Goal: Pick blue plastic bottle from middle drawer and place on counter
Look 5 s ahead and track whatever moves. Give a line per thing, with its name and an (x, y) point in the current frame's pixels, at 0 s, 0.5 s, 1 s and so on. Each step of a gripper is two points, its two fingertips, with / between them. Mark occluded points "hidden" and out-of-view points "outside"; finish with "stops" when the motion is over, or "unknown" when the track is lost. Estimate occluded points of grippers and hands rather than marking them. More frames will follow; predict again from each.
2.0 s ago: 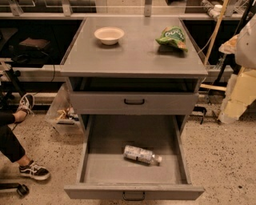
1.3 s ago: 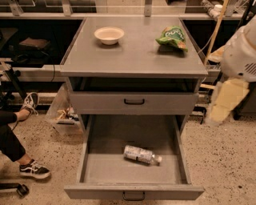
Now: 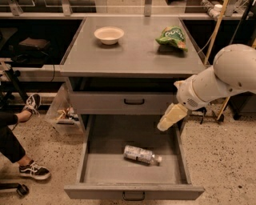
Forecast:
robot gripper with yellow fingers: (160, 128)/(175, 84) (150, 135)/(164, 94) (136, 142)/(151, 108) (128, 144)/(145, 115) (126, 145)/(144, 116) (122, 149)/(142, 122) (119, 154)/(140, 127) (119, 153)/(141, 127) (121, 150)/(143, 125) (121, 156)/(141, 130) (120, 164)/(138, 138)

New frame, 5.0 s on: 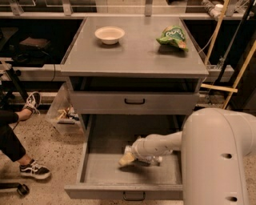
clear plastic bottle: (142, 155) (142, 155) (141, 157) (143, 155) (147, 148) (153, 138) (163, 135) (165, 129) (166, 123) (172, 95) (177, 78)
robot gripper with yellow fingers: (120, 164)/(138, 138) (121, 163)/(137, 141) (123, 159)/(131, 148) (126, 153)/(135, 143) (131, 145)/(141, 135) (138, 135)/(150, 124) (148, 132)/(160, 118) (149, 127)/(161, 112) (150, 122)/(162, 106) (153, 94)/(167, 77) (157, 79)/(172, 62)

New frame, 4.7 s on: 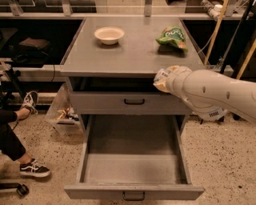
clear plastic bottle: (174, 86) (179, 75) (170, 62) (155, 49) (140, 36) (141, 44) (143, 48) (144, 50) (144, 49) stops
robot gripper with yellow fingers: (154, 84)/(169, 68) (158, 76)/(173, 58) (149, 66)/(162, 47) (134, 55)/(143, 35) (119, 44)/(124, 23) (121, 51)/(127, 32) (124, 55)/(129, 37) (124, 56)/(130, 38) (124, 55)/(130, 37) (124, 56)/(132, 34) (124, 62)/(137, 25)

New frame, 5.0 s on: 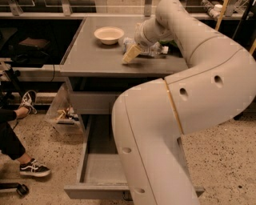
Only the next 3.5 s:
robot gripper with yellow fingers: (124, 62)/(137, 25) (120, 59)/(132, 19) (124, 49)/(136, 9) (131, 40)/(143, 2) (135, 39)/(148, 1) (133, 36)/(148, 0) (128, 42)/(145, 4) (127, 48)/(146, 8)

